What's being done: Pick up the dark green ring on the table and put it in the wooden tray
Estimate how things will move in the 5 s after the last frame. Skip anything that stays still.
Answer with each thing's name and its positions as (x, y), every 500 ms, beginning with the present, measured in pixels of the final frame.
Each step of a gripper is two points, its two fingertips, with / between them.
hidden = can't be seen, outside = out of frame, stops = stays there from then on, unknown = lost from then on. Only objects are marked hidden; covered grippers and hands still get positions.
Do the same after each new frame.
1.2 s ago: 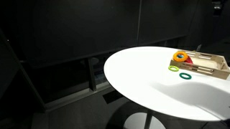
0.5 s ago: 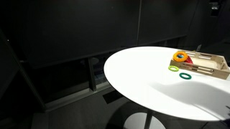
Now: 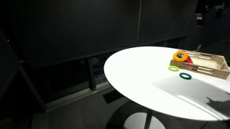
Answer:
dark green ring: (185, 76) (185, 76) (185, 76) (185, 76) (185, 76) (185, 76) (185, 76) (185, 76) (185, 76) (187, 70) (190, 63)
gripper: (217, 22)/(201, 26) (208, 34)/(194, 38) (207, 37)/(193, 40) (203, 41)/(190, 44) (198, 52)/(187, 55) (196, 64)/(185, 66) (195, 70)/(184, 73) (195, 73)/(184, 76) (195, 75)/(184, 78) (192, 76)/(185, 78) (191, 68)/(184, 69)

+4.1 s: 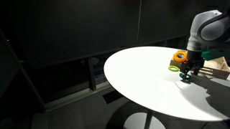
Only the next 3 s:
dark green ring: (185, 76) (188, 69) (190, 62) (192, 55) (198, 57) (200, 68) (199, 69)
gripper: (195, 75)/(184, 78) (192, 76)/(185, 78) (192, 66)/(184, 68) (199, 57)/(190, 58) (206, 55)/(194, 54) (210, 55)/(196, 55) (211, 46)/(199, 48)

